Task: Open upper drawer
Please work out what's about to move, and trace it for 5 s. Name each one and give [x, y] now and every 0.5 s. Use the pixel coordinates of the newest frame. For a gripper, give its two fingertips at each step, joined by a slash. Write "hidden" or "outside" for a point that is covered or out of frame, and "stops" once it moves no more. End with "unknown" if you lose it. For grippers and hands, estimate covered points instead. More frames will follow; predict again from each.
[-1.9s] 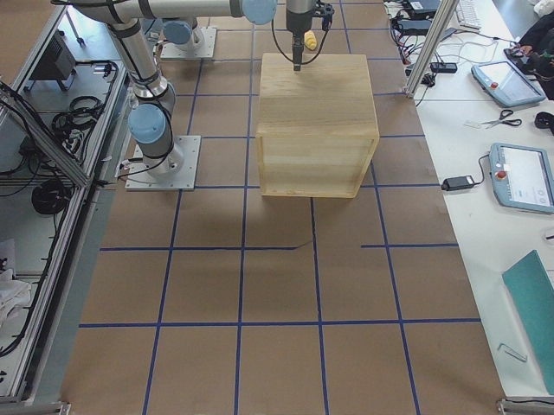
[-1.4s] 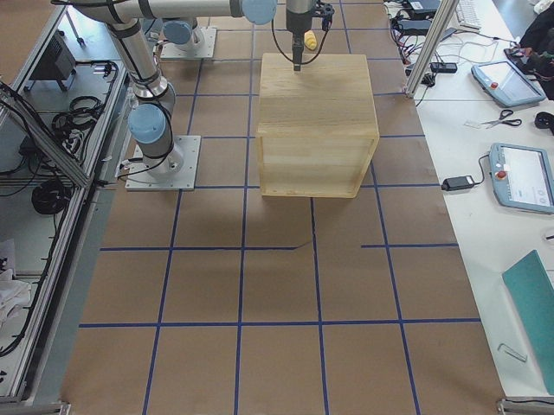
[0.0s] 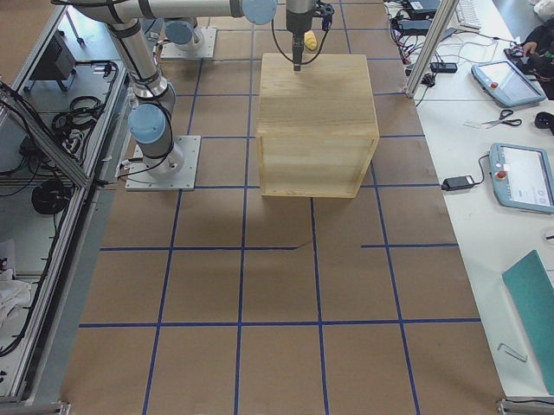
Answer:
robot's left gripper: outside outside [311, 9]/[311, 17] [313, 27]/[314, 34] [309, 40]/[315, 46] [306, 47]/[314, 53] [305, 54]/[315, 60] [303, 58]/[314, 64] [302, 60]/[312, 66] [302, 63]/[312, 69] [302, 64]/[312, 71]

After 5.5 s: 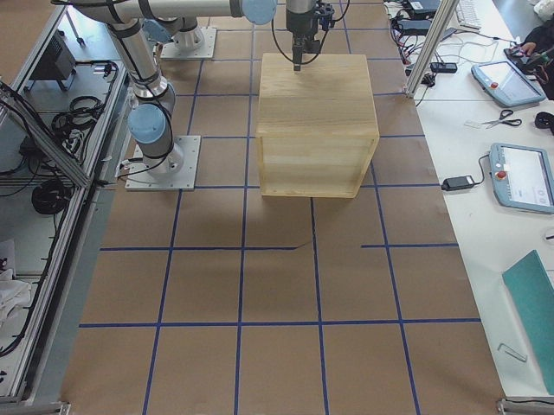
wooden upper drawer: hidden hidden hidden hidden hidden [314, 73] [314, 69] [314, 64] [314, 59] [314, 56] [314, 54]
robot's left gripper: [302, 66]/[311, 73] [302, 67]/[311, 74] [304, 65]/[312, 73] [306, 60]/[314, 68] [309, 55]/[317, 63] [313, 49]/[321, 57] [316, 43]/[324, 51] [317, 39]/[325, 48] [318, 36]/[326, 44] [319, 33]/[326, 41] [319, 28]/[327, 37]

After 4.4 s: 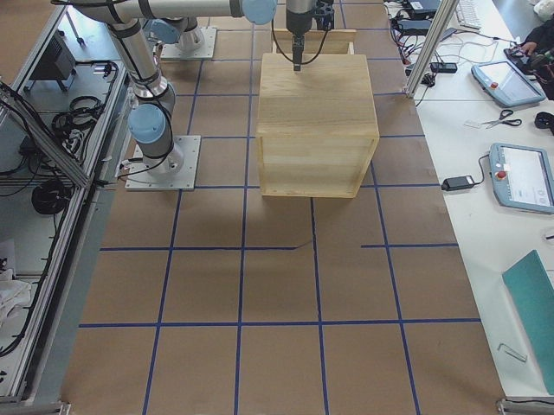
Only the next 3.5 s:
robot's left gripper: [319, 33]/[326, 42] [319, 29]/[327, 38] [317, 24]/[324, 33] [315, 16]/[323, 25] [317, 0]/[322, 10] outside outside outside

